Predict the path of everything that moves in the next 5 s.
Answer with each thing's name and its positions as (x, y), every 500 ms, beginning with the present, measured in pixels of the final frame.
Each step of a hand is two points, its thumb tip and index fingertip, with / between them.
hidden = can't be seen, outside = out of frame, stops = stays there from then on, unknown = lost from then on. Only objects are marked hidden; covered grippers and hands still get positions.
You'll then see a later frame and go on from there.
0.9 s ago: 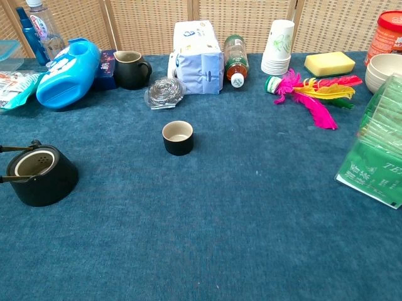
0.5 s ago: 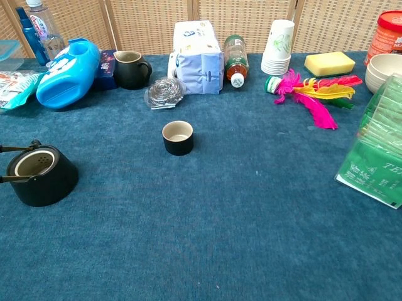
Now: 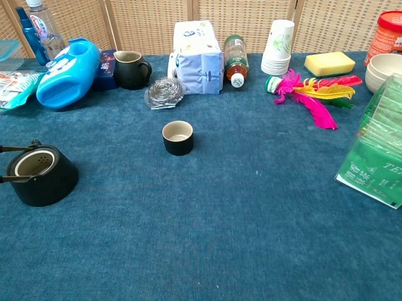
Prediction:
black teapot: (40, 174) (45, 175) (48, 174) (51, 173) (51, 172) (51, 172) (51, 172) (51, 172) (36, 164) (25, 152) (21, 144)
robot hand: outside (13, 149)/(47, 78) (39, 143)/(62, 72) (68, 131)/(87, 61) (75, 115)/(91, 40) (103, 142)/(139, 65) (100, 169)/(151, 98) (86, 183)/(143, 116) (49, 183)/(106, 116) (10, 172)/(63, 104) (0, 141)/(23, 75)

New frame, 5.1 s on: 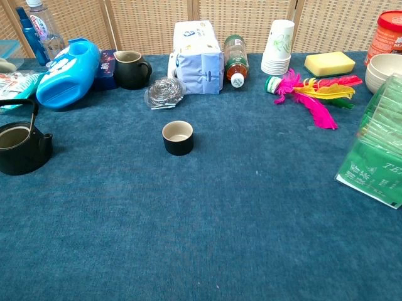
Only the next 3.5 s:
black teapot: (21, 143) (21, 143) (21, 143) (21, 143) (21, 143) (21, 142) (24, 139) (29, 122)
robot hand: (0, 135)/(15, 68) outside (2, 125)/(32, 80) (11, 135)/(43, 102) (19, 136)/(42, 111) (20, 127)/(31, 113) (20, 120)/(22, 111) (23, 97)/(25, 90)

